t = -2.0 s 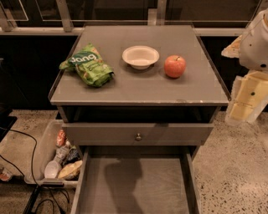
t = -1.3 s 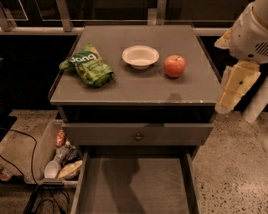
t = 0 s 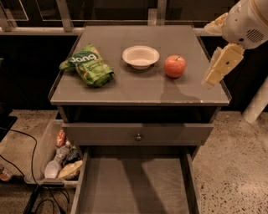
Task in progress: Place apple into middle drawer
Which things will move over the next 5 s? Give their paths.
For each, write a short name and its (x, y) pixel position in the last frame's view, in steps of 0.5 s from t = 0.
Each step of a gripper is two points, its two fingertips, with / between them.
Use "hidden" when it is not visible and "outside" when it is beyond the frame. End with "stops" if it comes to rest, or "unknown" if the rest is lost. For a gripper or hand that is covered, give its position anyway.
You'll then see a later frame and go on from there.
robot gripper with yellow fingers: (206, 86)/(205, 28) (200, 83)/(206, 31) (194, 79)/(207, 33) (188, 77)/(204, 37) (181, 76)/(197, 43) (174, 79)/(187, 51) (172, 80)/(184, 53) (170, 78)/(178, 57) (170, 75)/(176, 59) (170, 75)/(176, 59) (174, 76)/(181, 59)

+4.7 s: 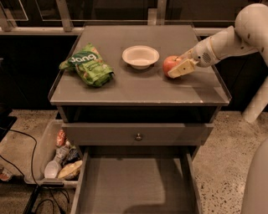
red apple: (173, 67) (180, 68) (189, 68) (199, 78) (206, 90) (207, 107) (199, 136) (187, 162) (179, 167) (172, 167) (163, 167)
robot gripper with yellow fingers: (170, 75)/(176, 59) (176, 76)/(183, 59) (184, 77)/(191, 58) (194, 90)/(201, 66) (200, 103)/(207, 77) (202, 121)/(209, 94) (194, 150)/(200, 123) (182, 176)/(188, 149) (174, 181)/(180, 155) (167, 180)/(173, 156) (158, 178)/(165, 158)

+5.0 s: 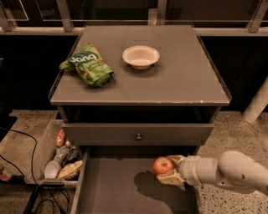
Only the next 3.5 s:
red apple: (163, 167) (156, 168) (150, 170) (147, 174) (146, 175) (145, 176) stops
robot gripper with yellow fingers: (158, 178)/(165, 158) (151, 178)/(158, 159) (145, 180)/(152, 161) (142, 183)/(150, 165) (141, 185)/(149, 167) (141, 186)/(148, 168) stops

